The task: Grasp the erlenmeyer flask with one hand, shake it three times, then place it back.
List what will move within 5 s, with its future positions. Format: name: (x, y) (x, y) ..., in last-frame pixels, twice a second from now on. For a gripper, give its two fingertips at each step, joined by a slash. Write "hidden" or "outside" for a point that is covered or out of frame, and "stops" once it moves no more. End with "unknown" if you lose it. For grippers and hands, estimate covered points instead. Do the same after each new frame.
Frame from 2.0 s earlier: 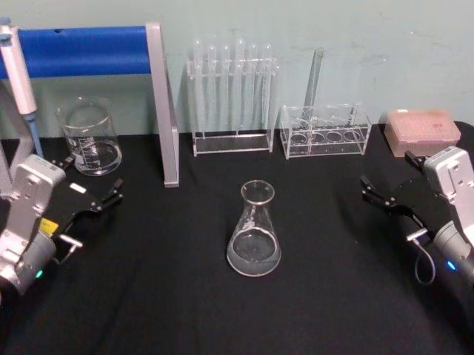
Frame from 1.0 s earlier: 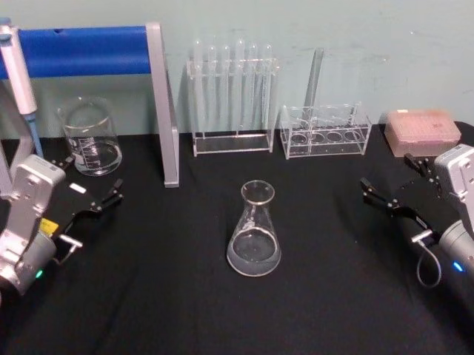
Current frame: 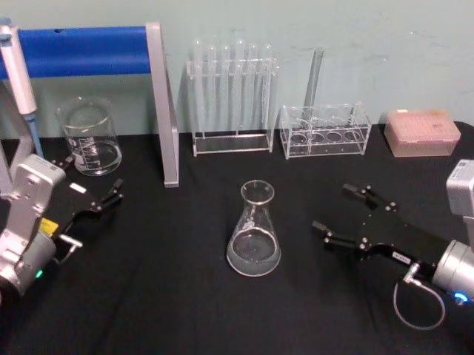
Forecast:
robot's right gripper: (321, 225)/(351, 190) (290, 238)/(314, 201) (268, 232)/(292, 196) (255, 226)/(277, 190) (250, 222)/(272, 187) (246, 222)/(269, 187) (246, 222)/(268, 187) (246, 223)/(268, 187) (246, 222)/(268, 187) (248, 218)/(264, 191) (251, 212)/(261, 196)

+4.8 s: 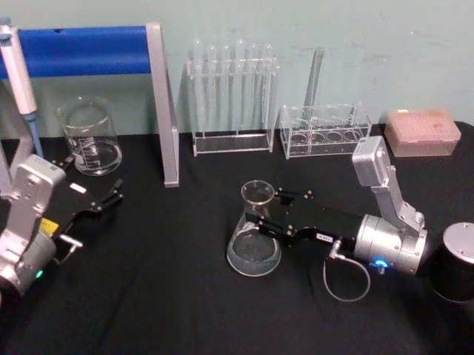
glass erlenmeyer flask: (254, 231) (254, 231) (254, 221) (277, 183) (316, 160) (315, 163) (286, 172) (264, 176) (254, 177) (296, 168) (337, 158)
robot's right gripper: (251, 212)/(262, 196) (251, 212)/(262, 196) (248, 211)/(259, 195) (273, 161)/(288, 149) (325, 131)/(344, 124) (344, 136)/(364, 128) (288, 147)/(306, 137) (213, 177)/(228, 161) (258, 151)/(275, 139) (356, 131)/(377, 123) (363, 131)/(384, 123)

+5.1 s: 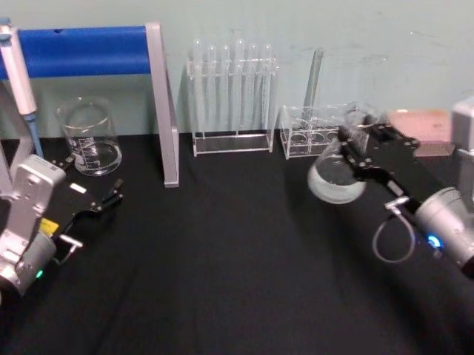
glass erlenmeyer flask: (345, 156) (266, 179) (242, 180) (314, 159) (377, 155) (332, 165) (251, 186) (271, 171) (319, 157) (385, 150) (318, 158)
robot's right gripper: (345, 133)/(366, 125) (242, 162)/(259, 148) (224, 165)/(240, 150) (321, 133)/(340, 123) (392, 131)/(414, 125) (332, 141)/(352, 132) (233, 171)/(248, 156) (234, 163)/(249, 149) (323, 131)/(342, 122) (389, 127)/(410, 121) (319, 139)/(338, 129)

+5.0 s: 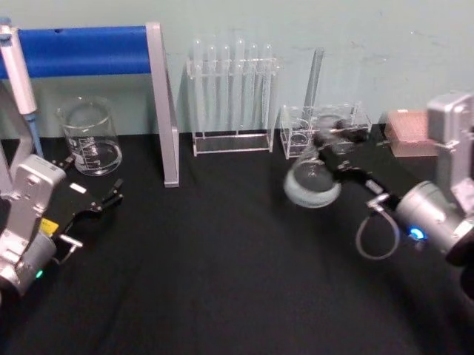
glass erlenmeyer flask: (318, 158) (261, 187) (258, 192) (255, 197) (251, 202) (246, 209) (244, 215) (245, 218) (246, 220) stops
robot's right gripper: (319, 139)/(338, 129) (260, 166)/(276, 152) (254, 175)/(268, 161) (253, 178)/(267, 163) (249, 182)/(262, 167) (243, 190)/(256, 175) (241, 195)/(253, 180) (240, 200)/(252, 184) (241, 201)/(253, 186) stops

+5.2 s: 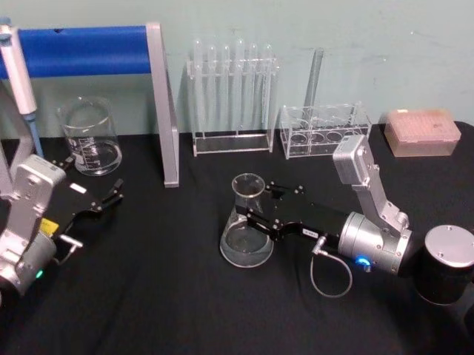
robot's right gripper: (242, 205)/(254, 190) (242, 205)/(254, 190) (242, 206)/(254, 190) (238, 211)/(257, 186) (235, 216)/(261, 182) (236, 215)/(261, 181) (256, 228)/(281, 194) (308, 213)/(340, 185) (321, 176)/(359, 159) (306, 178)/(343, 165) (304, 178)/(341, 165)

